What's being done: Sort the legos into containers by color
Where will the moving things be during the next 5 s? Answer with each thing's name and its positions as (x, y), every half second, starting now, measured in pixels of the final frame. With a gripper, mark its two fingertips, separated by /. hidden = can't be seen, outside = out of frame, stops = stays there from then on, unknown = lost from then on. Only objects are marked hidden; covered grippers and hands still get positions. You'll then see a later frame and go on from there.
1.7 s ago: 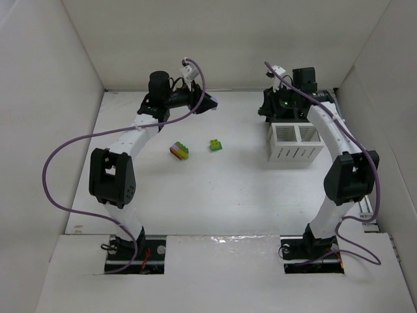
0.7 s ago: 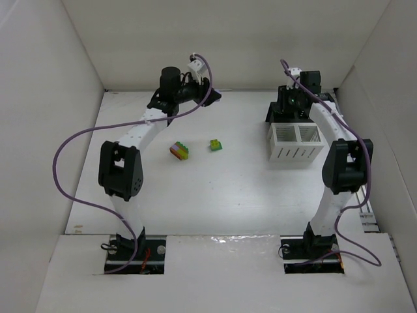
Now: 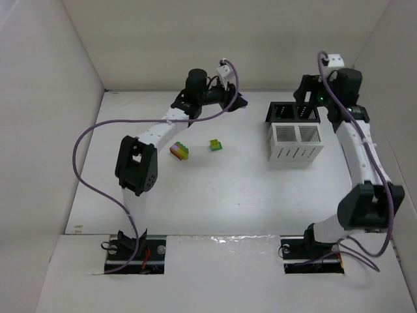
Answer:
lavender lego brick: (243, 102) (281, 126) (293, 128) hidden hidden hidden hidden hidden hidden hidden hidden
robot's left gripper: (244, 98)/(248, 103) (285, 128)/(287, 133) (296, 123)/(297, 128) (288, 130)/(291, 136) (286, 105)/(293, 117) (195, 81)/(207, 88) (170, 94)/(184, 99) (162, 97)/(175, 101) (162, 98)/(175, 101) (158, 98)/(171, 101) (158, 99)/(170, 102)
robot's right gripper: (294, 93)/(313, 92) (321, 109)/(340, 113) (327, 117)/(347, 122) (325, 123)/(345, 129) (310, 127)/(326, 130) (245, 143)/(253, 130) (215, 139)/(212, 123) (223, 151)/(217, 137) (216, 151)/(211, 137) (214, 151)/(210, 138) (214, 149)/(211, 140)

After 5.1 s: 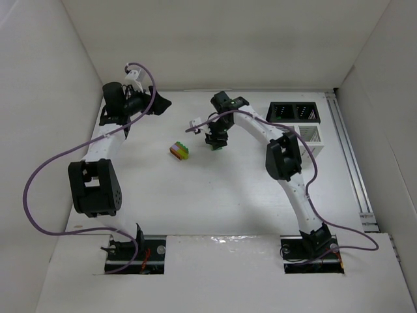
green lego brick: (216, 146) (216, 144) (218, 112) (215, 96) (206, 98) (203, 94) (204, 93) (202, 91) (199, 90) (194, 89) (193, 88)
small lime lego brick: hidden hidden hidden (218, 89) (209, 90) (205, 88) (207, 89) hidden hidden (195, 84) (196, 83)
robot's left gripper: (158, 99)/(170, 102) (160, 100)/(172, 104) (183, 113)/(190, 123) (195, 103)/(196, 105) (197, 102)/(197, 100) (195, 82)/(199, 89) (194, 89)/(200, 95) (195, 87)/(200, 93) (196, 87)/(199, 93) (197, 88)/(199, 94) (198, 91)/(199, 94)
robot's right gripper: (214, 150)/(211, 140) (213, 148)/(212, 142) (230, 86)/(232, 80) (215, 92)/(214, 91) (205, 94)/(204, 93) (201, 88)/(201, 90) (204, 86)/(204, 88) (200, 87)/(199, 88) (198, 85)/(197, 85) (192, 89)/(191, 88) (192, 86)/(191, 84)

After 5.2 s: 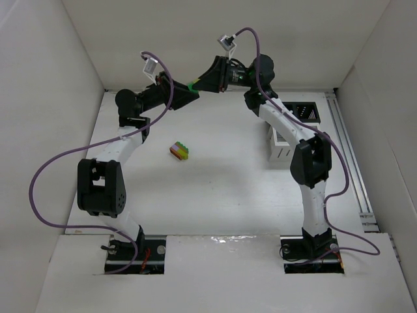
small lime lego brick: (196, 83) (197, 85) (203, 85) (217, 84) (250, 82) hidden hidden hidden (307, 91) (305, 93) (302, 97)
robot's left gripper: (198, 91)/(199, 94) (198, 93)/(199, 96) (198, 94)/(199, 96) (199, 94)/(201, 97) (194, 87)/(200, 89) (197, 87)/(203, 92) (199, 86)/(205, 91) (203, 83)/(208, 88) (204, 78)/(209, 82) (201, 74)/(207, 79) (201, 81)/(206, 85)
robot's right gripper: (192, 86)/(191, 84) (194, 89)/(193, 87) (196, 90)/(195, 88) (216, 86)/(216, 85) (246, 83)/(250, 82) (277, 96)/(283, 96) (305, 95)/(312, 95) (304, 99)/(310, 99) (305, 93)/(311, 93) (304, 95)/(310, 93) (300, 101)/(306, 99)

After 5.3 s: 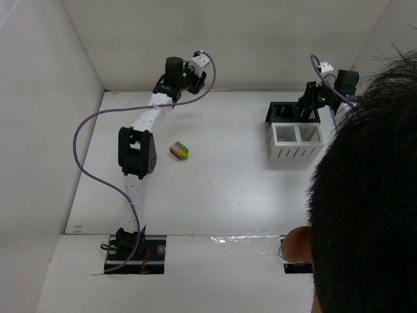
green lego brick: hidden hidden hidden hidden hidden (217, 77) (239, 89) (268, 89) (277, 101) (281, 95) (281, 94)
robot's left gripper: (199, 80)/(204, 84) (199, 79)/(204, 84) (199, 79)/(204, 83) (200, 78)/(204, 82) (200, 77)/(205, 81) (210, 77)/(215, 81) (238, 86)/(242, 90) (270, 93)/(272, 96) (278, 107)/(281, 109) (282, 97)/(285, 99) (281, 96)/(285, 99)
robot's right gripper: (299, 102)/(305, 100) (300, 102)/(306, 100) (300, 105)/(307, 102) (303, 106)/(310, 105) (302, 108)/(313, 105) (303, 96)/(315, 93) (304, 84)/(317, 85) (308, 83)/(322, 85) (307, 87)/(321, 90) stops

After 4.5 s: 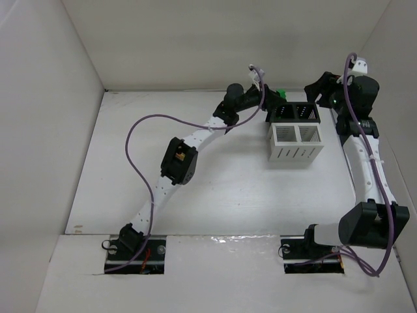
robot's left gripper: (282, 97)/(285, 99) (281, 96)/(285, 99) (283, 95)/(287, 98) (280, 93)/(290, 101) (259, 84)/(273, 93) (163, 63)/(186, 67) (141, 106)/(164, 111) (158, 131)/(166, 150) (176, 120)/(170, 141) (183, 137)/(173, 156) (183, 134)/(173, 153)
robot's right gripper: (306, 86)/(320, 89) (305, 87)/(320, 90) (304, 89)/(320, 92) (304, 88)/(320, 92) (284, 92)/(305, 91) (253, 92)/(273, 84) (211, 120)/(220, 108) (216, 133)/(226, 123) (230, 125)/(242, 115) (237, 124)/(249, 115) (239, 124)/(251, 114)

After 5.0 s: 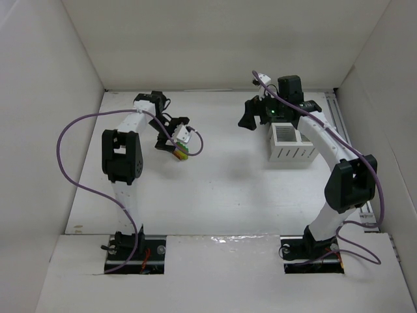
multicolored lego stack: (179, 151) (179, 151) (182, 151) (194, 132) (209, 99) (213, 100) (216, 100) (217, 103) (216, 106) (233, 117) (231, 132)
robot's left gripper: (183, 134)/(173, 153) (182, 140)/(173, 158) (182, 145)/(177, 154) (189, 127)/(187, 139) (200, 94)/(206, 106) (208, 95)/(215, 107) (209, 97)/(215, 109) (209, 98)/(214, 110) (209, 95)/(216, 113) (187, 94)/(194, 115) (209, 115)/(207, 128)
robot's right gripper: (239, 124)/(251, 114) (237, 125)/(249, 115) (232, 118)/(242, 116) (234, 113)/(241, 119) (219, 110)/(226, 114) (220, 101)/(227, 104) (220, 103)/(225, 105) (221, 103)/(223, 104) (221, 105)/(223, 105) (240, 113)/(243, 111) (237, 134)/(238, 128)

